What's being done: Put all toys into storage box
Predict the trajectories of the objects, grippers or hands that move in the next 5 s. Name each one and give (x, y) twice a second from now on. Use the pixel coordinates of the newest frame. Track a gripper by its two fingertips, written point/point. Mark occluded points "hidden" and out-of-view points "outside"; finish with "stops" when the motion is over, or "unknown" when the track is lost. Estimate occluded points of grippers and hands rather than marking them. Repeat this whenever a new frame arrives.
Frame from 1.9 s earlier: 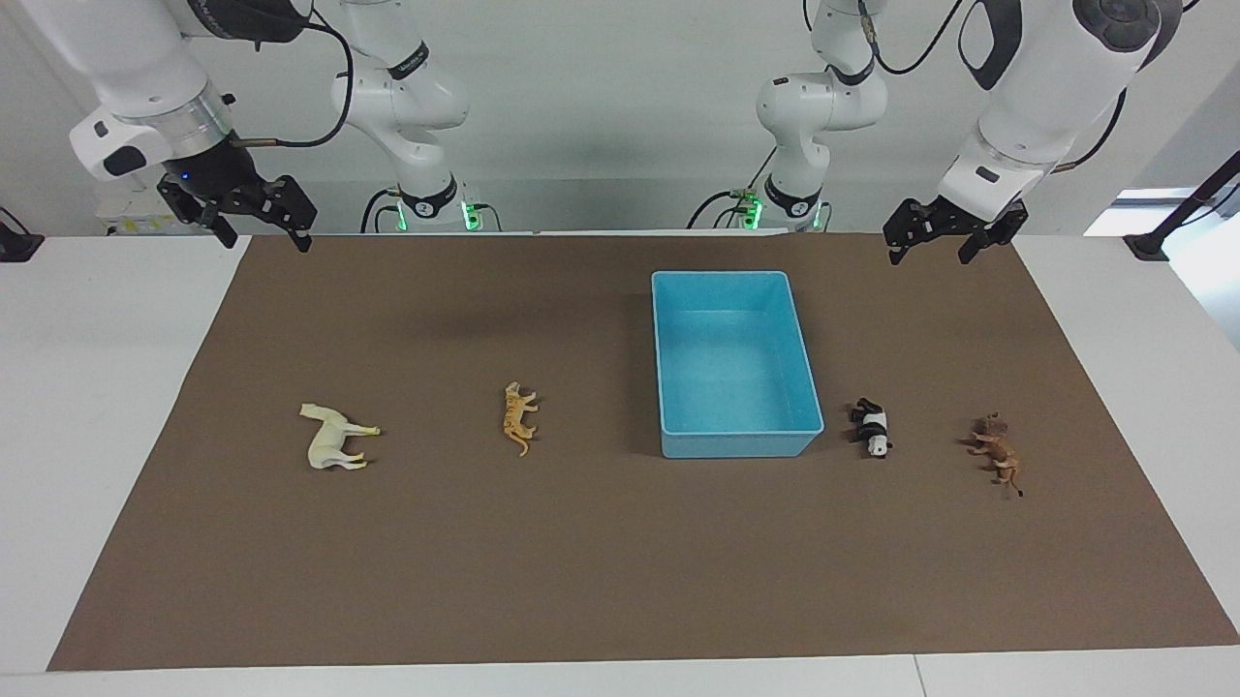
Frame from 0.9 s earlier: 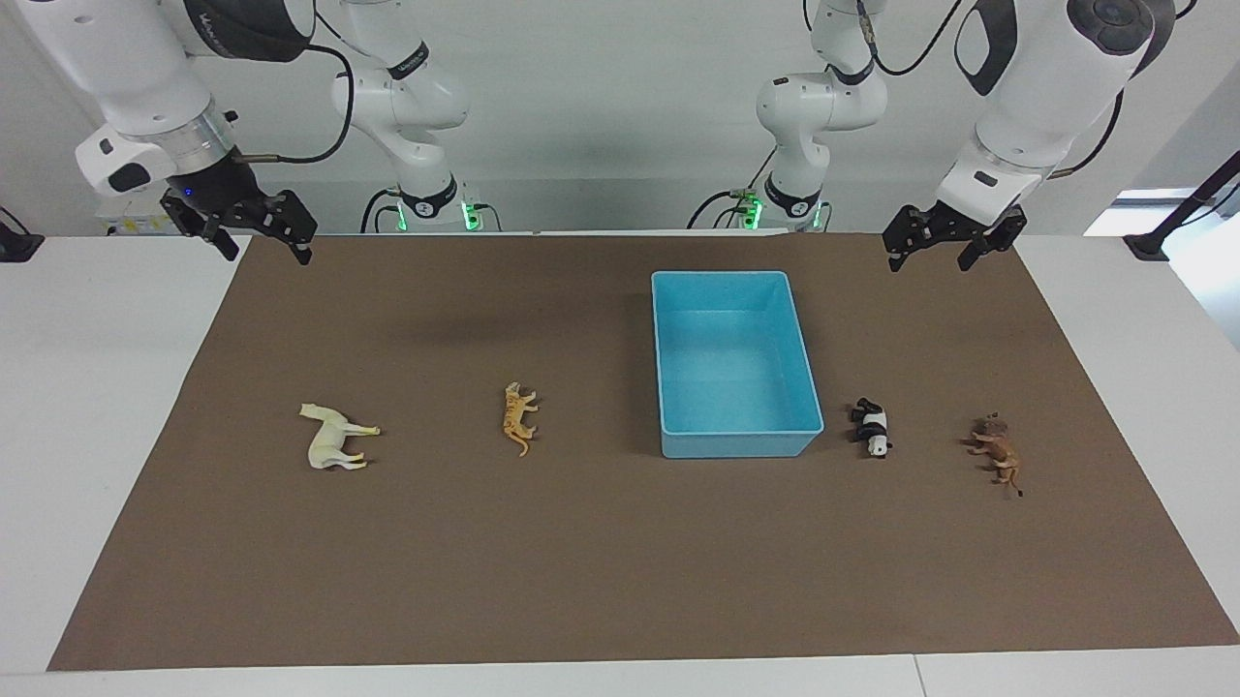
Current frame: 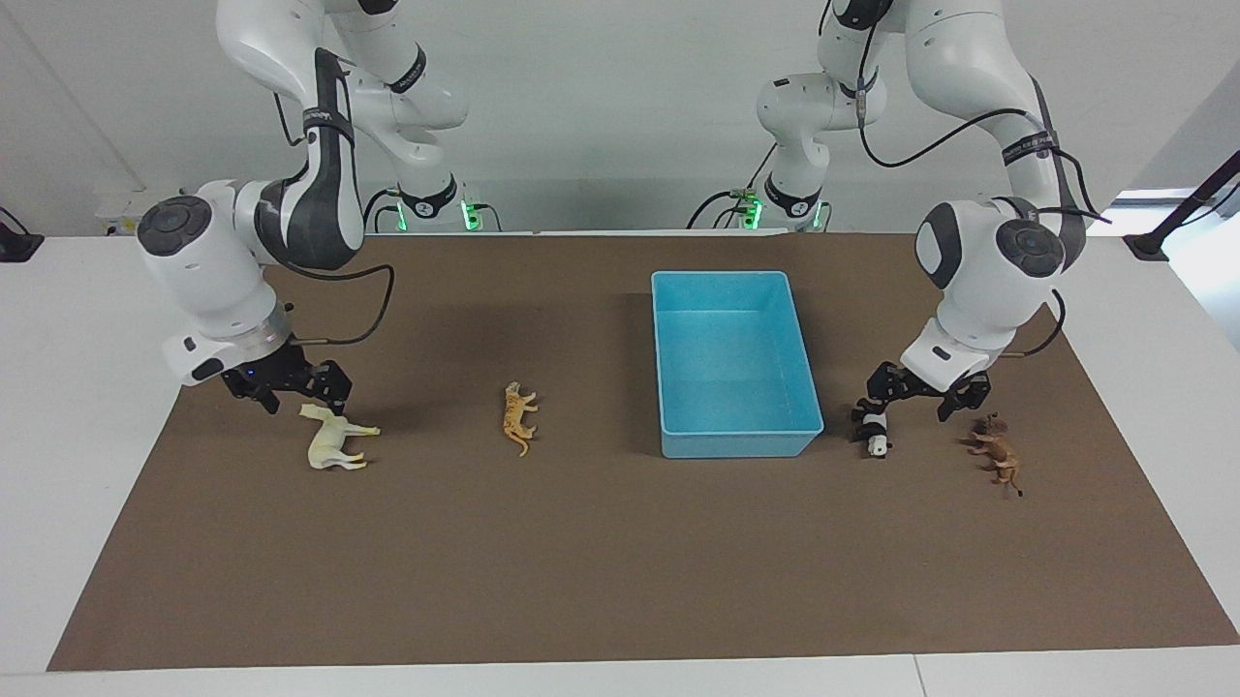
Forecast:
cream toy horse: (335, 438) (335, 437) (335, 436) (336, 436) (331, 438) (335, 385) (349, 294) (579, 254) (692, 331) (725, 348) (715, 350)
toy panda: (872, 428) (872, 428) (872, 428) (873, 428) (887, 402) (831, 388) (725, 389) stops
robot's left gripper: (884, 410)/(942, 415) (867, 421)/(923, 426) (848, 423)/(901, 427) (854, 424)/(886, 427) (884, 403)/(916, 404) (756, 375)/(787, 373) (749, 367)/(803, 361) (939, 385)/(999, 384) (1012, 435)/(1063, 424) (1006, 458)/(1050, 441) (995, 468)/(1039, 452)
robot's right gripper: (276, 409)/(337, 410) (288, 415)/(347, 417) (298, 438)/(354, 435) (303, 442)/(357, 438) (317, 451)/(342, 448) (290, 416)/(317, 414) (328, 304)/(357, 304) (562, 257)/(590, 258) (678, 338)/(702, 338) (704, 351)/(726, 353) (664, 321)/(717, 335)

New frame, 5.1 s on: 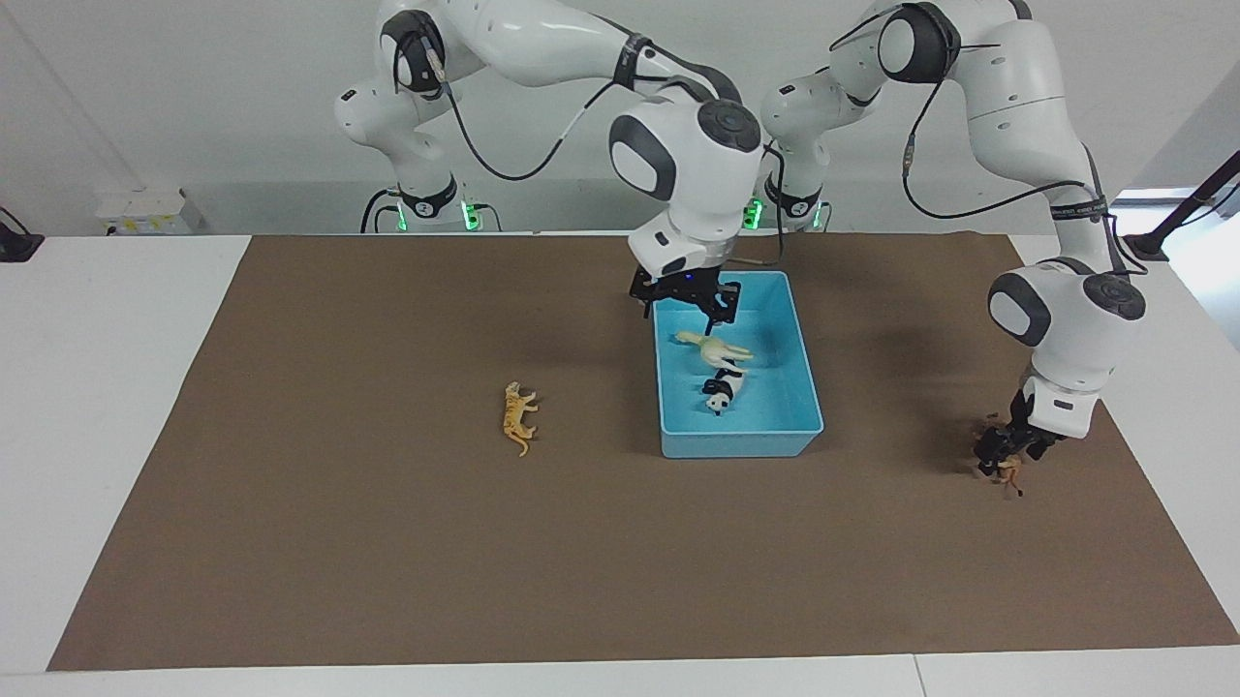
orange toy tiger: (517, 416) (517, 416) (517, 416) (517, 416) (517, 416) (517, 416) (566, 375) (703, 309) (740, 341) (765, 354) (773, 358)
brown toy lion: (1000, 451) (1002, 451) (1014, 444) (890, 409) (786, 388) (772, 393) stops
robot's left gripper: (993, 469)/(1037, 454) (996, 471)/(1019, 463) (1011, 466)/(1029, 461) (894, 435)/(912, 428) (769, 400)/(791, 391) (760, 375)/(811, 356) (862, 352)/(918, 339) (929, 308)/(992, 305) (916, 284)/(980, 283) (909, 276)/(973, 277) (905, 280)/(969, 284)
robot's right gripper: (652, 316)/(707, 331) (541, 334)/(602, 349) (475, 397)/(531, 407) (490, 411)/(542, 417) (494, 417)/(541, 421) (507, 419)/(526, 421) (551, 363)/(572, 366) (692, 307)/(713, 309) (722, 337)/(743, 338) (694, 325)/(750, 335) (544, 301)/(611, 314)

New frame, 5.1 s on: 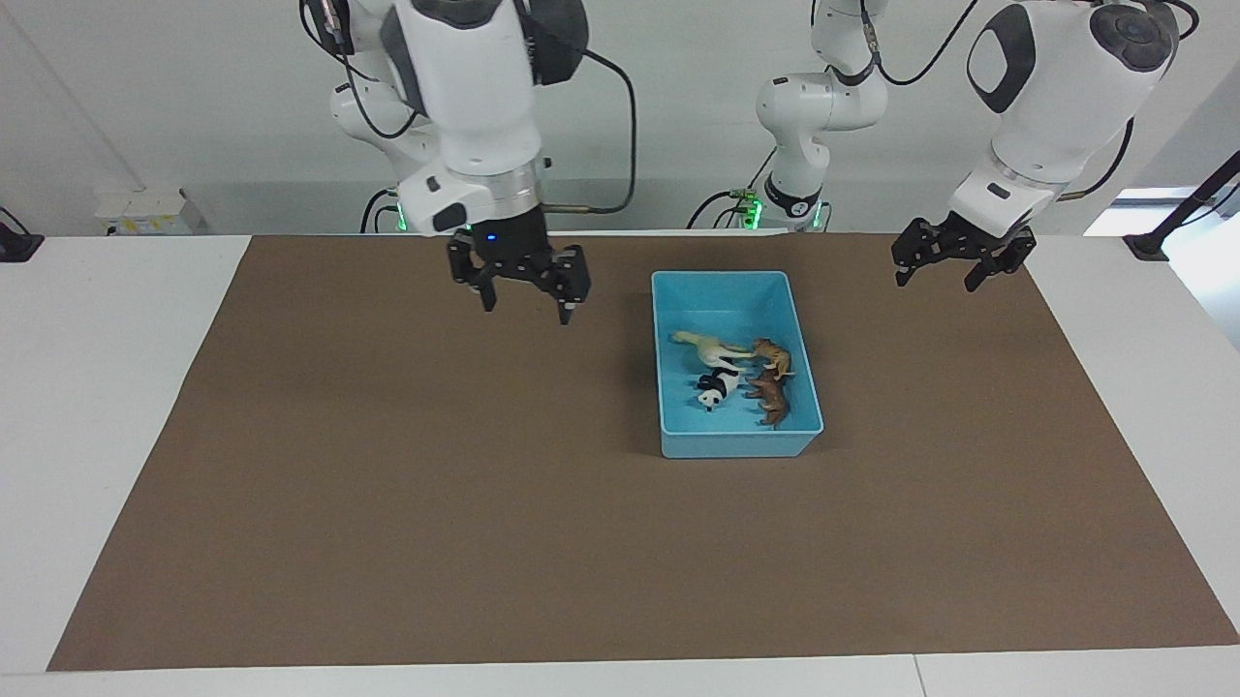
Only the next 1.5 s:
robot's right gripper: (488, 306)/(558, 318) (231, 320)/(313, 317) (220, 239)/(295, 238) (233, 265)/(304, 265)

